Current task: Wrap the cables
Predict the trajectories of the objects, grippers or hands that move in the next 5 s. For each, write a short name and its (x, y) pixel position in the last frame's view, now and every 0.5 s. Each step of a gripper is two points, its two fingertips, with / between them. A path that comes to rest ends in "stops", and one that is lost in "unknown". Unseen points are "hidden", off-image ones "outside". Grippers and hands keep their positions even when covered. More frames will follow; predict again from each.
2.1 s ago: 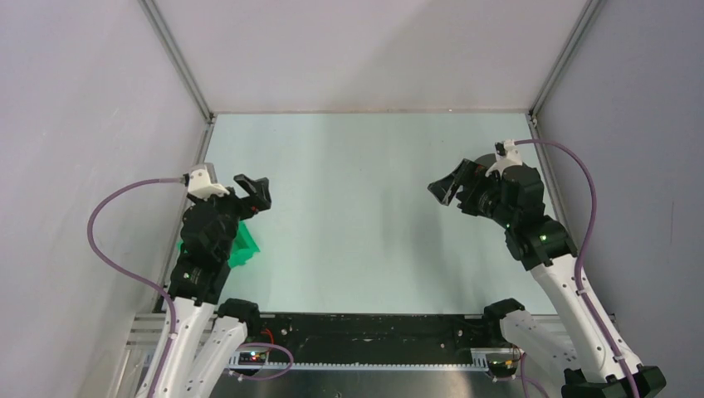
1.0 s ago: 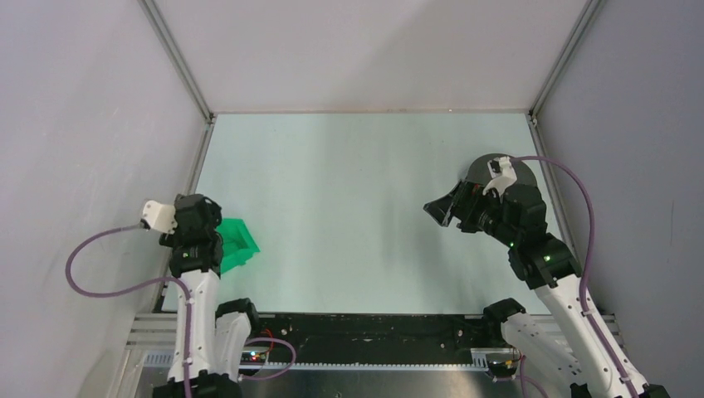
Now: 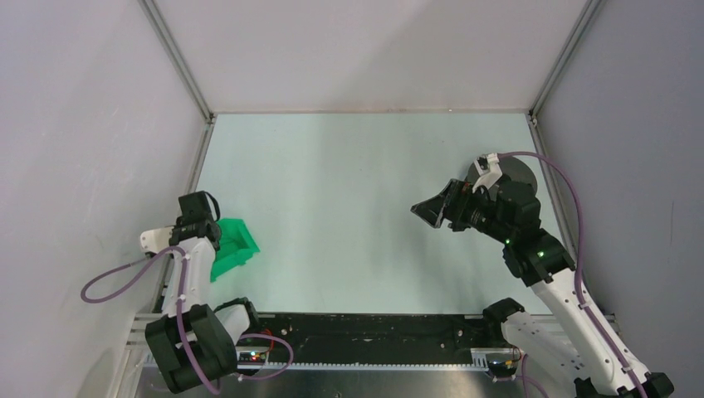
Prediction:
thin dark cable: hidden hidden hidden (219, 207) (284, 185) (340, 212) (349, 218) (353, 226) (367, 233) (355, 257) (360, 253)
robot's left gripper: (196, 244)/(194, 234) (193, 239)/(193, 239) (190, 236)/(190, 236) (193, 194)/(193, 194) (280, 162)/(280, 162) (337, 192)/(337, 192) (343, 198)/(343, 198) (342, 199)/(343, 199) (323, 182)/(338, 181) (341, 203)/(351, 203) (349, 217)/(357, 217)
robot's right gripper: (413, 207)/(433, 208) (411, 209)/(430, 209) (412, 209)/(432, 209) (415, 205)/(436, 204) (414, 197)/(433, 188) (372, 207)/(392, 195) (360, 199)/(377, 195) (357, 199)/(357, 199) (375, 211)/(375, 211) (366, 232)/(366, 232) (365, 237)/(365, 237)

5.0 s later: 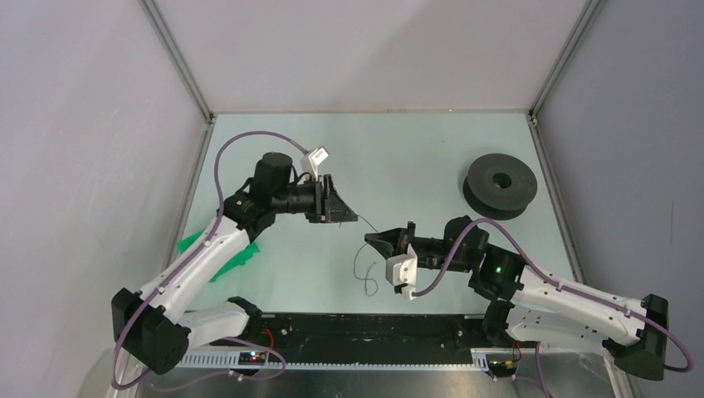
thin dark cable: (361, 252) (360, 259) (364, 258) (338, 218) (311, 217) (309, 219) (308, 219) (308, 219) (318, 217) (325, 219) (334, 226)
dark grey spool: (499, 186) (499, 186) (499, 186) (499, 186) (499, 186) (499, 186) (485, 188) (457, 193) (390, 217) (380, 223) (380, 223)
robot's left gripper: (350, 217)/(357, 217) (355, 220)/(355, 220) (349, 212)/(349, 212) (291, 157)/(291, 157) (277, 186)/(277, 186) (270, 186)/(270, 186) (268, 185)/(268, 185) (267, 185)/(267, 185) (292, 191)/(292, 191) (310, 201)/(310, 201) (324, 215)/(324, 215)
robot's right gripper: (364, 237)/(364, 237) (365, 239)/(365, 239) (366, 246)/(367, 232) (403, 198)/(421, 183) (452, 178)/(477, 171) (504, 175)/(509, 176) (498, 180)/(502, 180) (452, 189)/(457, 188) (382, 215)/(385, 215) (355, 223)/(359, 222) (367, 213)/(371, 203)

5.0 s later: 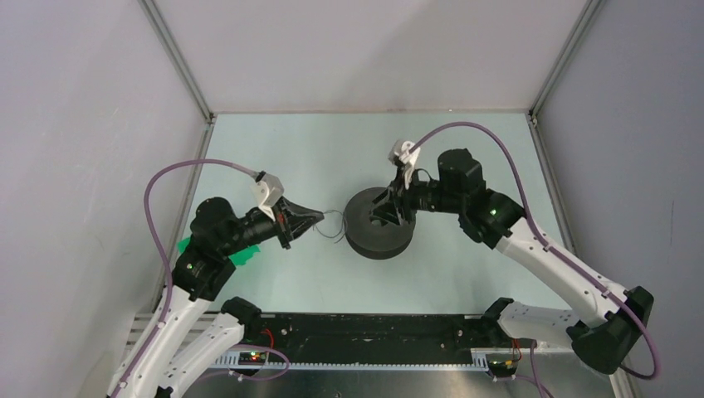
thin dark cable: (333, 225) (338, 233) (342, 242) (344, 242) (429, 185) (487, 163) (473, 191) (450, 213) (445, 218) stops
dark grey spool: (380, 223) (380, 223) (380, 223) (380, 223) (380, 223) (380, 223) (380, 223) (381, 223) (383, 223) (380, 216) (346, 209)
robot's left gripper: (324, 214)/(324, 214) (329, 223)/(329, 223) (329, 224)/(329, 224) (329, 222)/(330, 224) (314, 198)/(326, 211) (307, 188)/(325, 191) (330, 206)/(347, 204) (346, 212)/(358, 209) (353, 216)/(362, 212) (362, 206)/(362, 206) (339, 204)/(339, 204)
robot's right gripper: (368, 211)/(373, 202) (349, 229)/(349, 212) (336, 232)/(335, 217) (334, 223)/(334, 223) (440, 134)/(440, 134) (543, 89)/(543, 89) (460, 173)/(460, 173) (442, 189)/(442, 189) stops

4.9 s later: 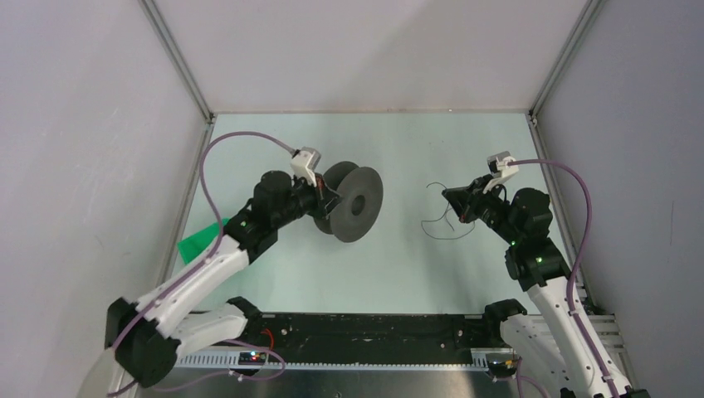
thin dark cable: (445, 218) (445, 219) (441, 219) (430, 211) (401, 216) (396, 227) stops
dark grey spool: (348, 201) (343, 236) (347, 242) (347, 242) (348, 241) (349, 240) (347, 242) stops
robot's left gripper: (342, 196)/(342, 196) (346, 238)/(346, 238) (346, 233)/(353, 244) (316, 192)/(332, 202) (313, 215)/(327, 225) (320, 220)/(332, 229) (326, 225)/(337, 233) (329, 221)/(338, 229) (326, 217)/(338, 227) stops
robot's right gripper: (444, 190)/(444, 190) (443, 192)/(443, 192) (434, 194)/(434, 194) (413, 179)/(413, 179) (368, 191)/(368, 191) (349, 218)/(349, 218) (349, 222)/(349, 222) (346, 224)/(346, 224) (341, 219)/(341, 219) stops

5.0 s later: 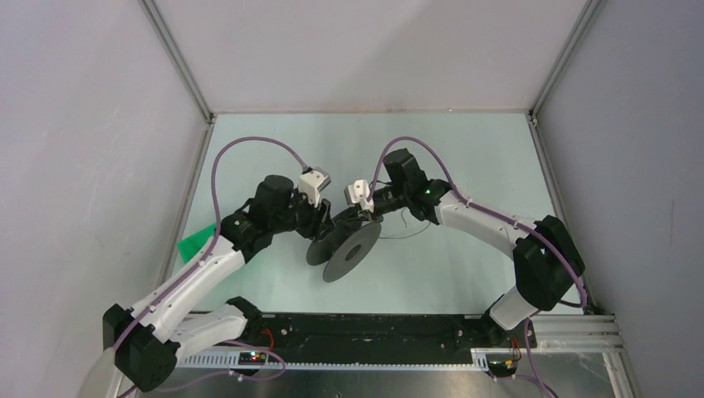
thin dark cable: (396, 228) (396, 228) (396, 228) (396, 228) (396, 228) (393, 228) (387, 225) (368, 224) (346, 219) (334, 222) (327, 229)
dark grey spool: (344, 244) (344, 244) (342, 243) (342, 244) (341, 241) (329, 234) (320, 228) (314, 215) (311, 200) stops
robot's left gripper: (323, 217)/(335, 226) (324, 218)/(336, 227) (327, 218)/(333, 223) (328, 223)/(333, 227) (329, 225)/(329, 225) (317, 221)/(317, 221) (308, 217)/(308, 217) (294, 200)/(294, 200) (284, 192)/(284, 192) stops
robot's right gripper: (341, 220)/(341, 220) (339, 222)/(339, 222) (338, 221)/(338, 221) (338, 223)/(338, 221) (341, 219)/(341, 215) (347, 203)/(347, 199) (352, 193)/(353, 189) (363, 226)/(366, 218) (358, 222)/(360, 211) (352, 231)/(353, 218) (354, 221)/(356, 206)

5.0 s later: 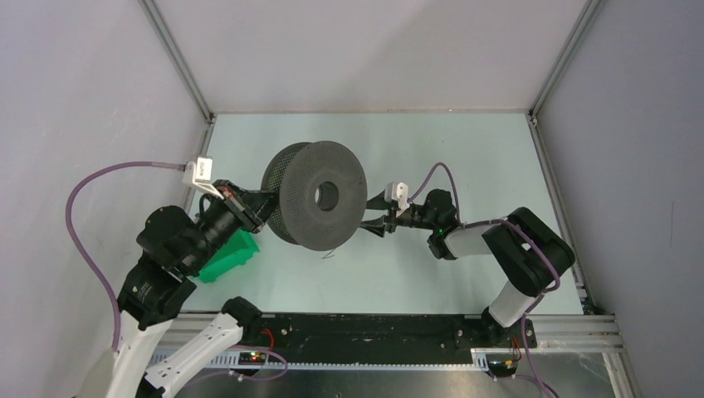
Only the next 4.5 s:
thin dark cable: (327, 230) (342, 236) (340, 226) (319, 239) (333, 207) (346, 211) (343, 214) (332, 213) (328, 208) (326, 206)
dark grey spool: (313, 195) (310, 184) (291, 166) (284, 175) (300, 215) (309, 221) (315, 212) (310, 192) (307, 186) (303, 183)
robot's left gripper: (284, 189)/(284, 189) (284, 183)/(284, 183) (261, 171)/(261, 171) (264, 175)/(264, 175) (286, 206)/(286, 206) (294, 214)/(294, 214) (291, 202)/(291, 202) (282, 189)/(282, 189) (279, 186)/(279, 186) (275, 185)/(275, 185)
robot's right gripper: (353, 222)/(356, 206) (343, 235)/(344, 219) (342, 239)/(342, 239) (320, 243)/(320, 243) (337, 194)/(337, 194) (359, 195)/(359, 195) (361, 221)/(362, 220) (354, 226)/(355, 223) (348, 231)/(350, 226) (341, 237)/(344, 231)

